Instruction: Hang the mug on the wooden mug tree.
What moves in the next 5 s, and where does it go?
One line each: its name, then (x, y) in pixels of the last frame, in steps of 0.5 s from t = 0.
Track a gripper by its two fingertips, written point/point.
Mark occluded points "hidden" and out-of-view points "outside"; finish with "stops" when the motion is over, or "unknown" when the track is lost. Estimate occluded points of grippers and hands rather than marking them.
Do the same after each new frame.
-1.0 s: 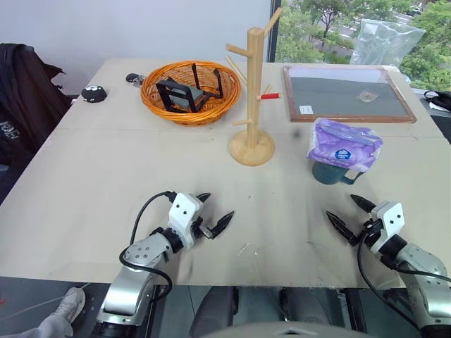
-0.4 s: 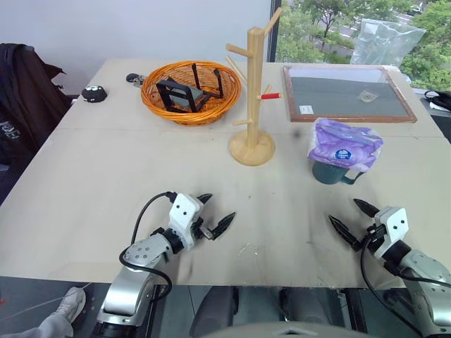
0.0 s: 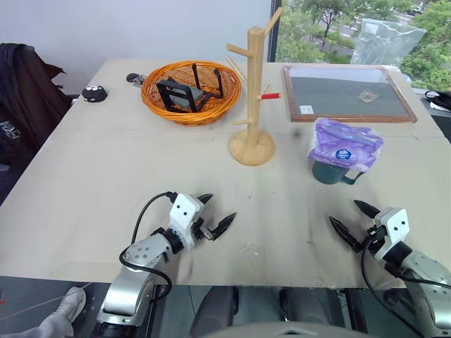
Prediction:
purple tissue pack: (345, 144) (345, 144) (345, 144) (344, 144) (344, 142) (372, 162) (403, 190) (421, 206) stops
left gripper: (214, 194)/(236, 213) (234, 161)/(253, 194) (237, 154)/(256, 187) (237, 154)/(256, 186) (239, 158)/(256, 191) (253, 162)/(268, 197) (271, 169)/(282, 206) (280, 172)/(290, 209) (273, 164)/(289, 197) (266, 163)/(286, 193) (266, 161)/(288, 192)
right gripper: (329, 216)/(354, 200) (326, 171)/(359, 137) (314, 165)/(334, 136) (318, 161)/(328, 144) (323, 157)/(324, 146) (352, 170)/(366, 156) (384, 189)/(414, 170) (399, 189)/(437, 168) (363, 178)/(398, 169) (347, 172)/(380, 167) (354, 168)/(362, 165)

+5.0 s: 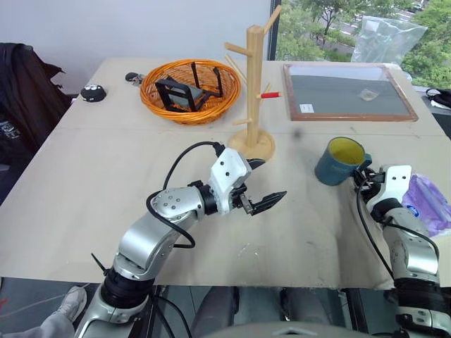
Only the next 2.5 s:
teal mug with yellow interior: (341, 161) (345, 150) (307, 113) (282, 117) (270, 120) (268, 123)
left gripper: (266, 161)/(288, 192) (256, 163)/(280, 188) (235, 137)/(264, 163) (227, 138)/(258, 161) (224, 138)/(256, 160) (224, 142)/(254, 164)
right gripper: (354, 168)/(362, 165) (359, 155)/(366, 149) (321, 103)/(321, 96) (296, 100)/(298, 88) (286, 102)/(293, 77) (297, 95)/(309, 65)

